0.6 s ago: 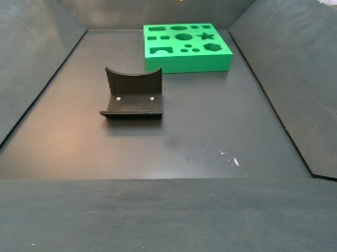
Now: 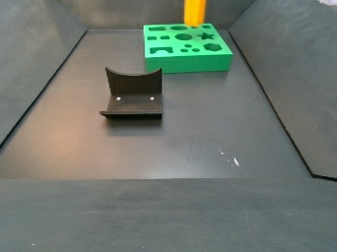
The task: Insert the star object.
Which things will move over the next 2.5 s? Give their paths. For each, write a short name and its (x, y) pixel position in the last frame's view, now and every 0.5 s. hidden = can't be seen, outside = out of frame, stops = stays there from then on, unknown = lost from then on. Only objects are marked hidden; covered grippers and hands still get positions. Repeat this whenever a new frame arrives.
yellow star peg: (195, 13) (200, 15) (206, 17) (210, 19) (208, 19) (207, 19)

